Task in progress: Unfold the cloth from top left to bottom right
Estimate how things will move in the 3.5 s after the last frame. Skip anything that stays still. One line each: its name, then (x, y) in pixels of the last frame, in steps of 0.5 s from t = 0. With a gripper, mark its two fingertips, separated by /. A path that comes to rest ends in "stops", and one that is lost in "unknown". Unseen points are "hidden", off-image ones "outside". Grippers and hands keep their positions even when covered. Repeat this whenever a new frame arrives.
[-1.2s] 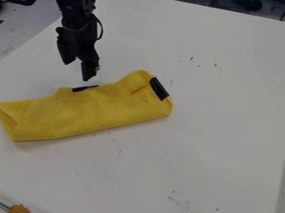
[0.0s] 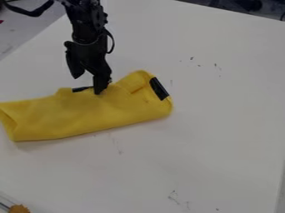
yellow cloth with black tape: (88, 109) (90, 101) (88, 99) (85, 100) (84, 104) (82, 113) (83, 118) (84, 123)
black robot gripper: (76, 78)/(97, 94) (82, 80)/(98, 91) (85, 79)/(94, 85) (88, 82)/(91, 85) (94, 96)/(100, 98) (105, 144)/(114, 147) (103, 148)/(122, 157) (101, 152)/(131, 166)

